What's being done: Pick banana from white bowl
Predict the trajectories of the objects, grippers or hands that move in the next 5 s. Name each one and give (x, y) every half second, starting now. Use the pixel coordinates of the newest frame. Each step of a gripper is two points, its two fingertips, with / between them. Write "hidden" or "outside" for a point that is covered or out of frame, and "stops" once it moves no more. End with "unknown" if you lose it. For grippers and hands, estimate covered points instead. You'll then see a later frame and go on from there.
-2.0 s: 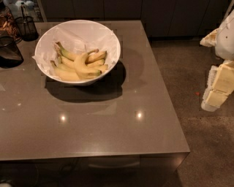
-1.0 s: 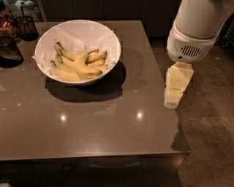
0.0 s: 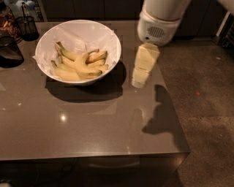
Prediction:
robot gripper with cream fingers: (137, 86)/(147, 31) (125, 80)/(135, 29) (112, 76)/(124, 27) (98, 75)/(113, 30) (85, 76)/(102, 37) (81, 75)/(99, 42) (82, 73)/(97, 50) (81, 72)/(93, 55) (77, 73)/(90, 58) (75, 74)/(88, 58) (75, 75)/(88, 59)

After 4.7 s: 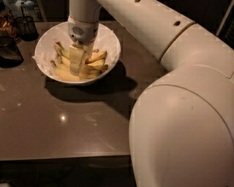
curved yellow banana: (84, 65) (84, 65) (84, 65) (84, 65) (84, 65) (84, 65) (84, 64) (86, 57) (87, 53) (86, 52) (84, 55)
robot gripper with cream fingers: (75, 75)/(88, 58) (75, 75)/(88, 59) (76, 75)/(88, 60) (76, 74)/(88, 61) (76, 74)/(87, 62) (77, 74)/(87, 63) (77, 73)/(87, 63) (82, 66)/(88, 57) (84, 62)/(90, 52) (86, 61)/(90, 51) (90, 64)/(91, 52)

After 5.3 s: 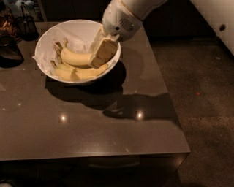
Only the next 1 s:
curved yellow banana: (83, 57) (80, 60) (78, 64)
robot gripper with cream fingers: (93, 66)/(91, 52) (90, 71)/(89, 56) (86, 76)/(86, 59)

